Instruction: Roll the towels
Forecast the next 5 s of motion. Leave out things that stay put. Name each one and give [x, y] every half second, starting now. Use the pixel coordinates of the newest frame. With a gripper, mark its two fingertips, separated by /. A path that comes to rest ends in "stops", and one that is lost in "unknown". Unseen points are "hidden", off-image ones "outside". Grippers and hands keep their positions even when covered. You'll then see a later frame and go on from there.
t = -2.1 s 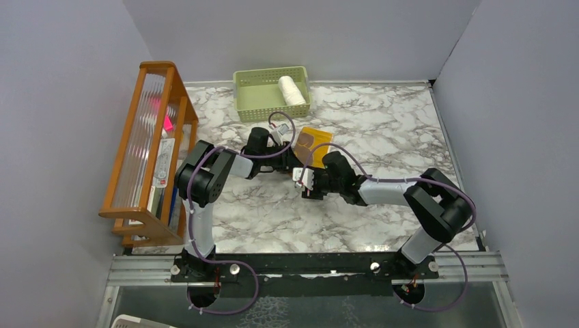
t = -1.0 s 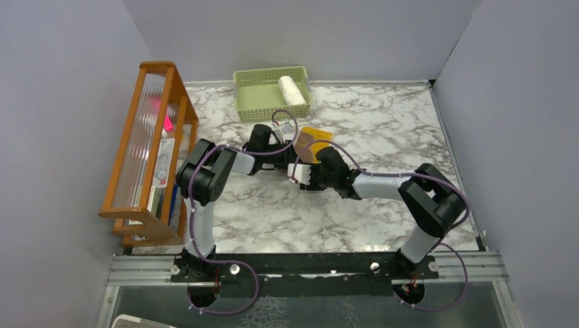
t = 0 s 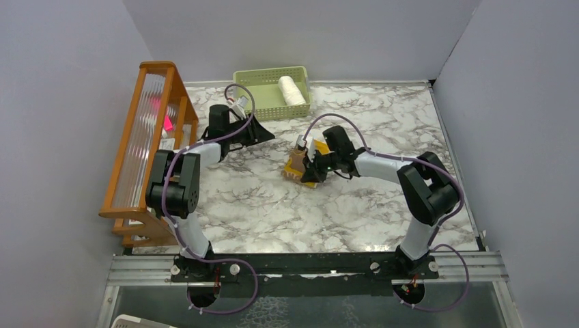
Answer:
robot's left gripper: [271, 137]/[275, 136] [280, 143]/[284, 144] [294, 164]/[297, 164] [296, 166]/[299, 165] [296, 164]/[299, 164] [296, 164]/[299, 164] [297, 162]/[300, 162] [280, 141]/[285, 139] [280, 144]/[285, 143] [294, 163]/[299, 162] [296, 163]/[300, 162]
robot's right gripper: [301, 179]/[302, 178] [298, 175]/[298, 175] [303, 176]/[304, 177] [302, 174]/[305, 177] [304, 166]/[310, 157] [298, 184]/[300, 173] [303, 174]/[304, 171] [297, 173]/[297, 171] [300, 166]/[301, 166] [304, 172]/[305, 172] [307, 164]/[310, 162]

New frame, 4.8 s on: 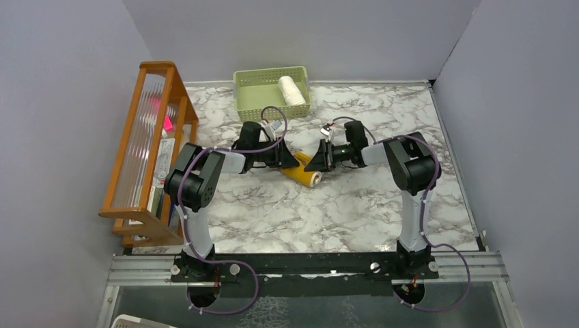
yellow and brown towel: [302, 169] [302, 168] [303, 163] [303, 157] [306, 155] [306, 159] [305, 160] [307, 162] [308, 163] [309, 164] [302, 148]
robot's left gripper: [294, 164]/[299, 164] [297, 162]/[301, 162] [297, 162]/[301, 161] [287, 153]/[294, 151] [287, 166]/[294, 163] [297, 164]/[304, 161] [298, 163]/[303, 159] [298, 159]/[304, 153] [301, 157]/[309, 152] [305, 159]/[309, 156] [299, 143]/[304, 142]
robot's right gripper: [305, 170]/[307, 171] [299, 166]/[303, 154] [305, 177]/[307, 166] [306, 164]/[306, 162] [305, 156]/[305, 156] [307, 160]/[307, 160] [307, 162]/[307, 162] [307, 163]/[307, 164] [307, 164]/[307, 164] [307, 166]/[308, 166] [319, 149]/[321, 149]

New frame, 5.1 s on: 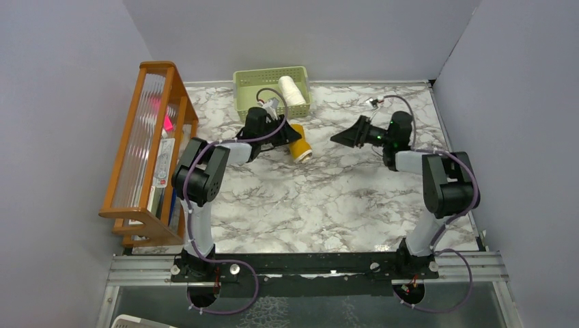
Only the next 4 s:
yellow and brown towel: [299, 143] [289, 92] [273, 92] [273, 93] [283, 94] [280, 93] [268, 96] stops
robot's left gripper: [295, 137]/[300, 136] [283, 83]/[287, 81] [269, 89]/[270, 89] [269, 91]/[270, 91] [277, 93]/[282, 91] [263, 93]/[276, 87] [251, 59]/[268, 57] [241, 77]/[262, 79] [230, 121]/[253, 124]
robot's right gripper: [330, 139]/[333, 138] [337, 145]/[342, 145] [337, 142]/[343, 141] [337, 143]/[343, 143] [337, 144]/[343, 143] [336, 145]/[342, 144] [336, 139]/[343, 137] [345, 115]/[356, 115] [351, 119]/[364, 120]

